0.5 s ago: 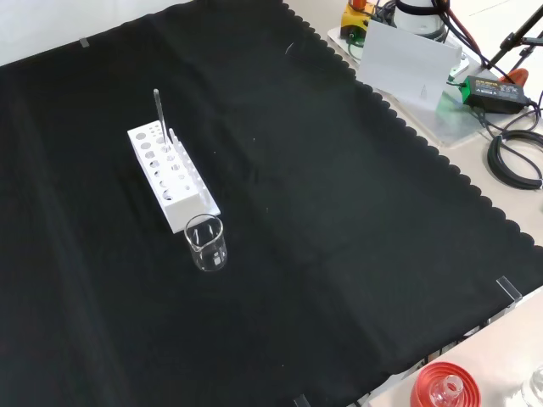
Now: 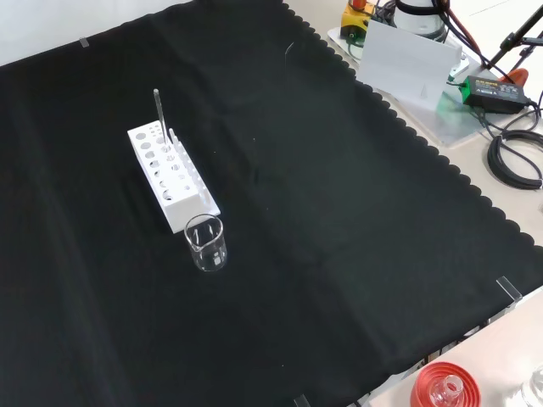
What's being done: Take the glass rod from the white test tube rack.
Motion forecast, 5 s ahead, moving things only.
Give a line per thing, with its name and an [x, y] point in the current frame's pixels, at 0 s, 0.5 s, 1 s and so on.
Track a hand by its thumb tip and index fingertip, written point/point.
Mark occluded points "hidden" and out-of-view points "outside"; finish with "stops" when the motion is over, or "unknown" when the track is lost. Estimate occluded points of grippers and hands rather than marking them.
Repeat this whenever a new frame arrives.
white robot hand: outside outside outside outside outside outside [184, 13]/[108, 4] [173, 32]/[96, 21] [165, 48]/[88, 40] [163, 59]/[90, 55] [165, 67]/[97, 66]

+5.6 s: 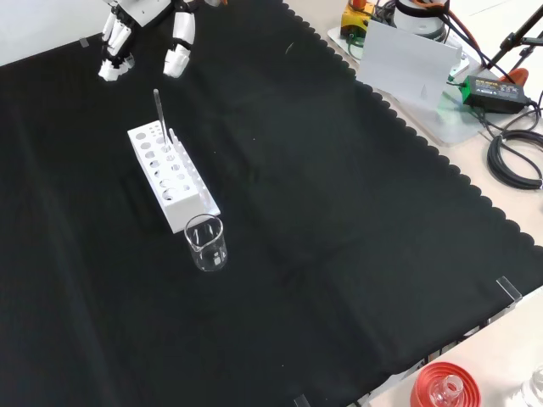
glass rod: [164, 131] [164, 131] [164, 131] [164, 131] [164, 131] [164, 131] [165, 130] [163, 114] [167, 102] [170, 90] [174, 78]
white robot hand: [171, 75]/[107, 78] [174, 81]/[113, 86] [176, 86]/[120, 92] [181, 96]/[129, 103] [179, 107]/[140, 114] [171, 111]/[148, 119] [166, 107]/[160, 111] [170, 91]/[161, 93] [176, 75]/[167, 77] [182, 59]/[173, 61] [187, 43]/[178, 45]

